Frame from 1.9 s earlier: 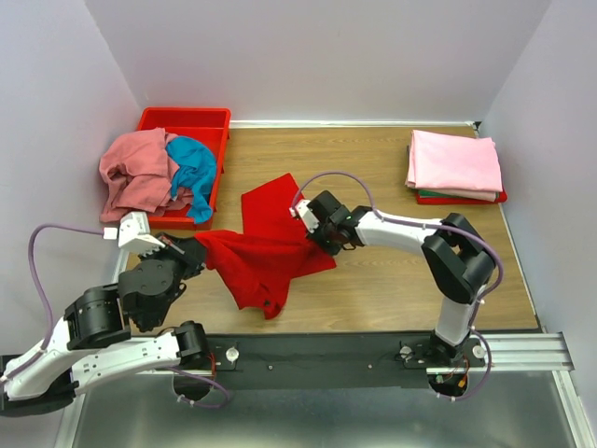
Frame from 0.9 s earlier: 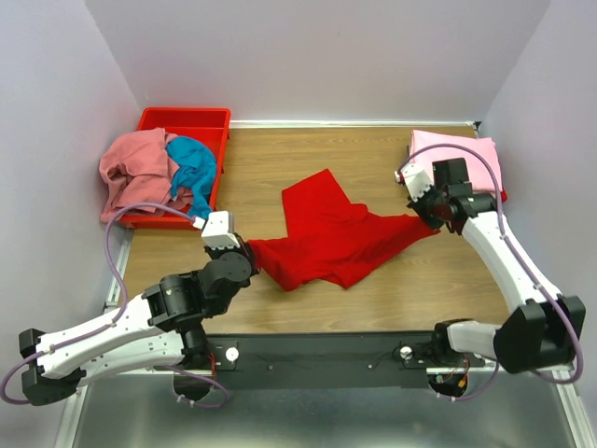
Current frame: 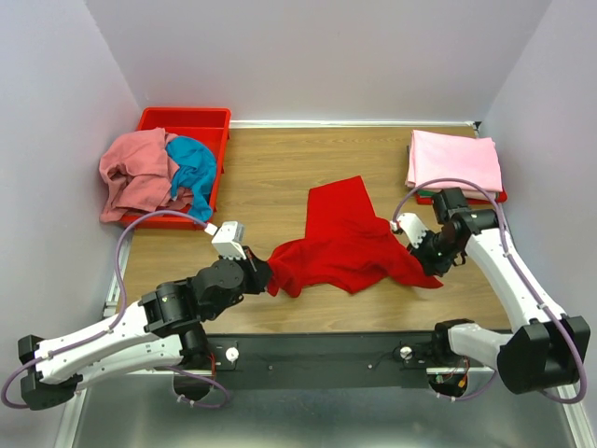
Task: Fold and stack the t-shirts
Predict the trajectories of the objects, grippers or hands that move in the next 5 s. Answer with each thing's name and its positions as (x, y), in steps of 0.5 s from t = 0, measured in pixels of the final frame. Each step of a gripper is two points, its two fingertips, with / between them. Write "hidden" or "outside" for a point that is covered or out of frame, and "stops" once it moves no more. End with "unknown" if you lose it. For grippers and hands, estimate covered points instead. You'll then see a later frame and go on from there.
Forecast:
red t-shirt: (347, 243) (347, 243) (343, 241) (322, 210) (318, 180) (320, 169) (331, 218) (332, 222) stops
robot's left gripper: (274, 266)/(274, 266) (275, 268)/(275, 268) (272, 255)/(272, 255) (240, 185)/(240, 185) (205, 36)/(205, 36) (234, 166)/(234, 166) (269, 273)/(269, 273) (269, 276)/(271, 276) (261, 253)/(277, 256) (240, 200)/(267, 209) (229, 193)/(260, 201)
robot's right gripper: (425, 273)/(425, 273) (418, 264)/(418, 264) (418, 216)/(418, 216) (412, 154)/(412, 154) (422, 63)/(422, 63) (444, 154)/(444, 154) (447, 223)/(447, 223) (445, 222)/(445, 222) (437, 211)/(437, 211) (433, 214)/(441, 209) (396, 235)/(411, 211)

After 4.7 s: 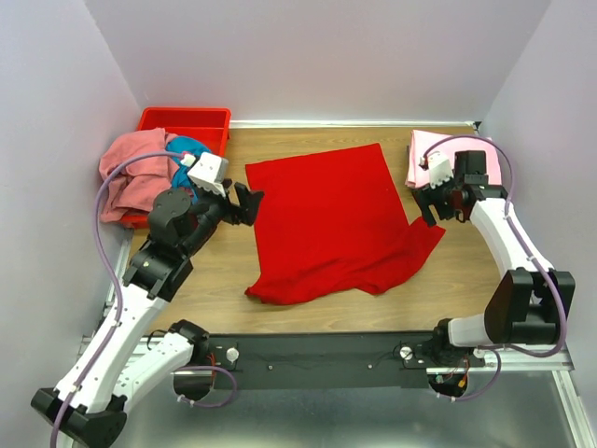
robot's left gripper: (233, 182)/(264, 191) (223, 194)/(254, 200) (210, 190)/(243, 193) (201, 189)/(236, 190) (201, 188)/(235, 189) (200, 188)/(234, 189) (199, 187)/(233, 188) (199, 187)/(233, 188) (194, 187)/(229, 187) stops
robot's right gripper: (423, 218)/(449, 204) (372, 263)/(377, 234) (342, 298)/(339, 275) (331, 295)/(331, 292) (339, 279)/(339, 279) (341, 248)/(341, 245) (345, 246)/(351, 226) (340, 297)/(336, 279) (328, 299)/(328, 295) (336, 256)/(336, 256) (336, 240)/(337, 239)

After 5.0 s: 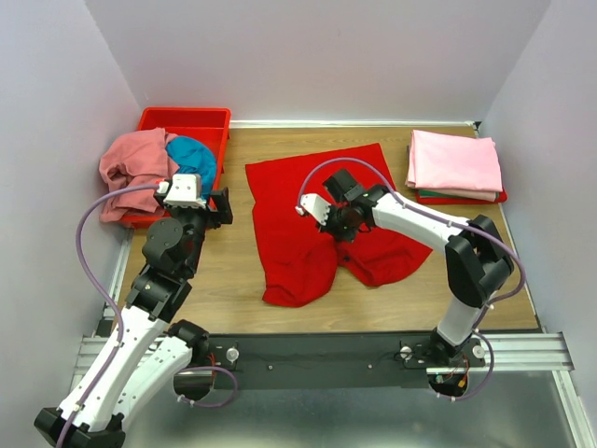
robot's left gripper: (191, 187)/(226, 187) (191, 187)/(226, 187) (225, 185)/(256, 189) (262, 179)/(285, 181) (253, 186)/(276, 187) (252, 189)/(274, 190) (252, 192)/(273, 192) (249, 190)/(270, 190) (250, 204)/(269, 203) (254, 211)/(262, 211) (260, 242)/(260, 242)
robot's right gripper: (336, 240)/(337, 239) (339, 246)/(344, 232) (381, 234)/(393, 219) (393, 235)/(406, 223) (392, 235)/(405, 222) (392, 234)/(405, 221) (392, 235)/(405, 222) stops

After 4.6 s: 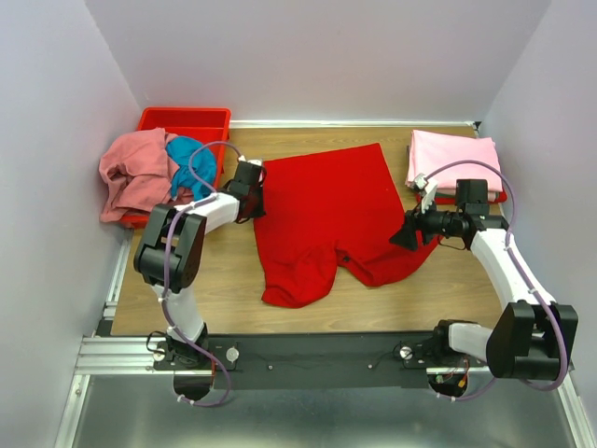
red t-shirt: (332, 221) (329, 234) (326, 246) (325, 251) (325, 251) (325, 251) (325, 251) (323, 252) (323, 242) (323, 223) (320, 217)
robot's left gripper: (258, 213)/(260, 213) (265, 251)/(265, 251) (262, 262)/(267, 259) (253, 249)/(271, 245) (256, 199)/(281, 198) (281, 182)/(302, 183) (293, 172)/(312, 175) (299, 179)/(299, 179) (257, 163)/(257, 163) (251, 145)/(251, 145) (249, 141)/(249, 141)
robot's right gripper: (390, 239)/(401, 226) (391, 239)/(403, 226) (399, 238)/(416, 229) (407, 242)/(425, 241) (411, 233)/(414, 233) (414, 231)/(414, 231) (414, 228)/(414, 228) (417, 220)/(417, 220) (424, 179)/(424, 179) (400, 137)/(400, 137) (385, 123)/(392, 118)

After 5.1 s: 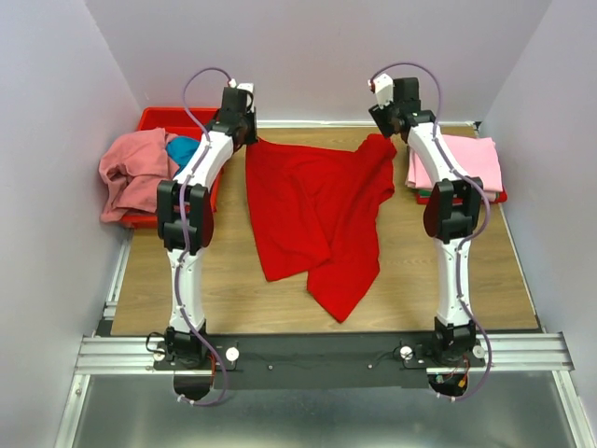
red t-shirt: (320, 217) (319, 217) (318, 217) (318, 217) (318, 217) (318, 217) (319, 217) (321, 217) (323, 217) (330, 220) (338, 224)
robot's left gripper: (244, 137)/(252, 136) (225, 125)/(248, 125) (253, 243)/(268, 243) (275, 285)/(288, 283) (269, 287)/(282, 282) (267, 285)/(279, 277) (269, 274)/(269, 274) (269, 264)/(269, 264) (262, 260)/(262, 260) (259, 262)/(259, 262) (249, 257)/(249, 257)
robot's right gripper: (383, 128)/(400, 116) (373, 191)/(387, 174) (369, 271)/(377, 258) (370, 268)/(379, 253) (369, 268)/(379, 253) (369, 268)/(379, 253) (369, 269)/(379, 254) (369, 273)/(374, 266) (395, 259)/(395, 259) (428, 256)/(428, 256) (430, 272)/(432, 268)

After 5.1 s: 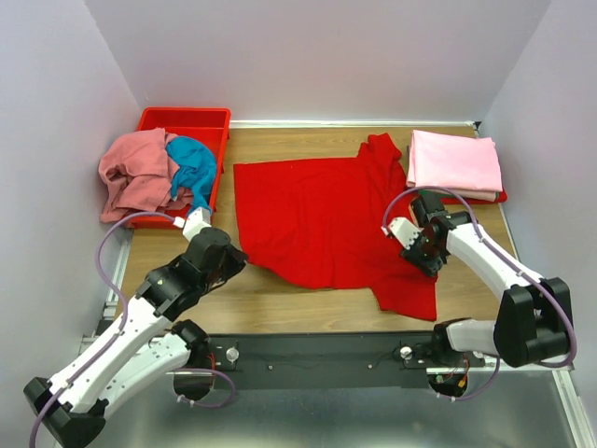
red t-shirt: (338, 224) (330, 229) (323, 233) (315, 233) (312, 235) (313, 235) (314, 234) (323, 224) (323, 224) (319, 223) (316, 223)
robot's left gripper: (245, 256)/(245, 256) (219, 252)/(219, 252) (212, 254)/(212, 254) (219, 256)/(219, 256) (224, 258)/(224, 258) (226, 256)/(226, 256) (227, 256)/(227, 256) stops
robot's right gripper: (426, 276)/(434, 265) (416, 245)/(432, 232) (398, 253)/(404, 250) (374, 244)/(375, 244) (372, 248)/(381, 238) (384, 229)/(396, 224) (392, 201)/(393, 200) (389, 162)/(391, 161) (390, 179)/(404, 170) (399, 245)/(411, 237) (386, 236)/(387, 236)

